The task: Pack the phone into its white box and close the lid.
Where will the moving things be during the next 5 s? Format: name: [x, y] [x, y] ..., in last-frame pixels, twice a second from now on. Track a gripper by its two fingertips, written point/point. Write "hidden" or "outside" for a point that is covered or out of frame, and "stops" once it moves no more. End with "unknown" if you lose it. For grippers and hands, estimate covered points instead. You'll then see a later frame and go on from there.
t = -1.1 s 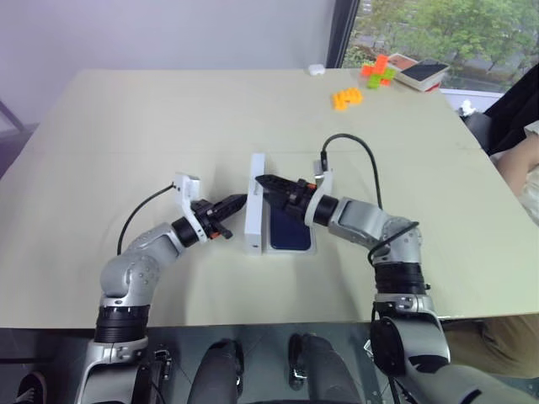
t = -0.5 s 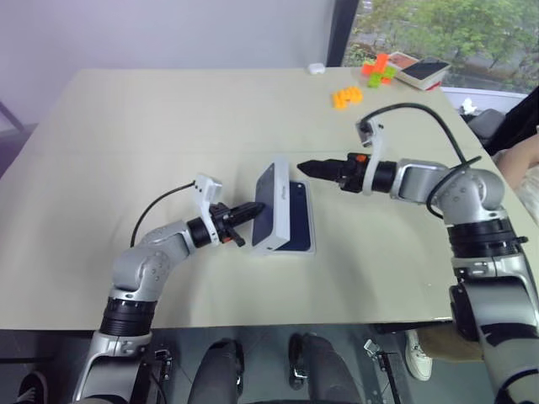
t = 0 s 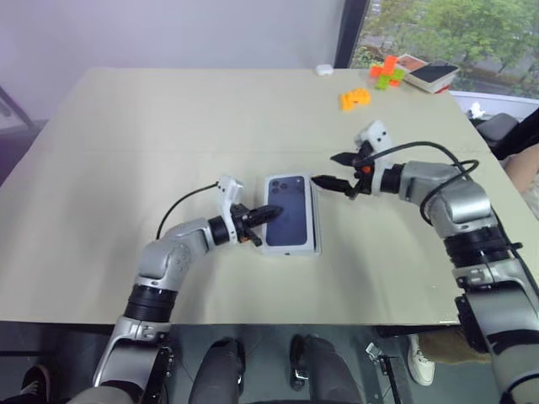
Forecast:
left gripper: [282, 208]/[282, 210] [260, 195]/[260, 198] [250, 214]/[250, 215] [264, 221]/[264, 223] [270, 218]/[270, 220] [271, 206]/[271, 209] [271, 211]/[271, 214] [272, 208]/[272, 210] [276, 202]/[276, 204] [288, 199]/[288, 201] [269, 198]/[269, 200]
right gripper: [330, 158]/[311, 178] [328, 154]/[308, 178] [323, 187]/[322, 189] [320, 199]/[320, 200] [318, 200]/[318, 203] [319, 204]/[319, 207] [321, 203]/[321, 206] [327, 192]/[327, 194] [322, 187]/[322, 189] [307, 202]/[307, 205] [302, 203]/[302, 205]

